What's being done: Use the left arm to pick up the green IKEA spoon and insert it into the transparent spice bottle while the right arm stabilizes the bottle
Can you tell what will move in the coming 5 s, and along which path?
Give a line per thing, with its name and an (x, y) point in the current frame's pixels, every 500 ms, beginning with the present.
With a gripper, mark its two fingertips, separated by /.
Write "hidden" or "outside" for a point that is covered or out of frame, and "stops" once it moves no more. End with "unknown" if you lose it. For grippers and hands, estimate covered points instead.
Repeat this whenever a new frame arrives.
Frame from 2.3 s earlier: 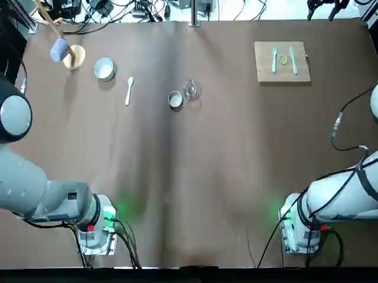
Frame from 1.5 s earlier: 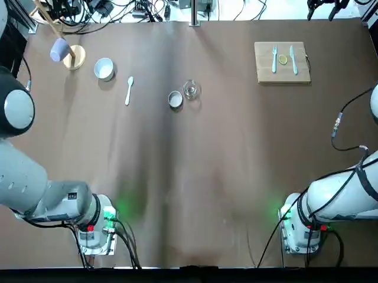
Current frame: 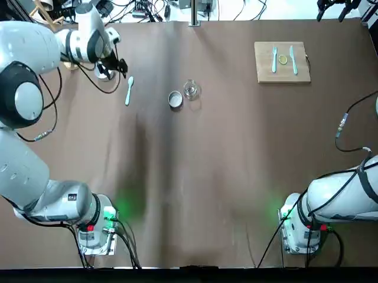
pale green plastic spoon: (129, 90) (129, 90) (129, 90) (128, 90) (127, 90) (130, 87) (140, 76) (149, 66) (161, 61) (173, 57) (180, 58)
left gripper: (125, 78)/(110, 80) (131, 88)/(117, 90) (135, 97)/(123, 99) (132, 97)/(124, 99) (129, 98)/(124, 99) (131, 94)/(128, 95) (141, 81)/(138, 82) (152, 67)/(148, 69) (164, 60)/(160, 62) (176, 52)/(173, 56) (183, 52)/(180, 56)
right gripper: (318, 21)/(340, 21) (315, 17)/(336, 18) (308, 16)/(327, 17) (282, 30)/(294, 34) (256, 45)/(260, 51) (234, 57)/(234, 65) (220, 64)/(220, 75) (206, 71)/(207, 85) (203, 77)/(203, 91) (200, 83)/(199, 97) (198, 86)/(197, 99)

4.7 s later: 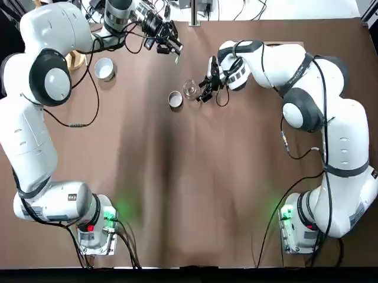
pale green plastic spoon: (178, 55) (181, 60) (183, 65) (186, 69) (190, 72) (190, 75) (189, 78) (190, 81) (193, 83) stops
left gripper: (181, 49)/(179, 52) (184, 55)/(181, 58) (186, 61)/(183, 64) (189, 62)/(187, 65) (192, 62)/(190, 66) (192, 65)/(190, 68) (191, 68)/(189, 71) (191, 69)/(189, 74) (191, 63)/(186, 77) (186, 54)/(179, 72) (173, 44)/(162, 62)
right gripper: (199, 86)/(198, 100) (197, 86)/(196, 99) (195, 86)/(193, 99) (194, 87)/(191, 97) (193, 87)/(190, 97) (193, 87)/(190, 97) (193, 87)/(190, 97) (193, 87)/(190, 97) (193, 87)/(190, 97) (194, 86)/(191, 97) (197, 82)/(195, 95)

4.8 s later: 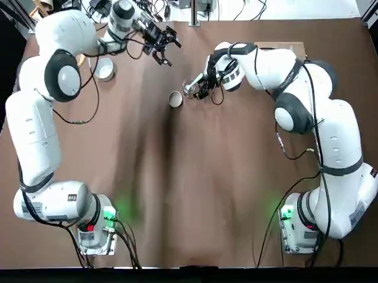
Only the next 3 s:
left gripper: (180, 46)/(171, 65) (162, 41)/(148, 56) (138, 31)/(120, 34) outside outside outside outside
right gripper: (195, 84)/(194, 96) (200, 78)/(198, 92) (210, 65)/(208, 80) (224, 54)/(222, 66) (239, 44)/(237, 53) (260, 26)/(258, 34) (282, 18)/(296, 19)

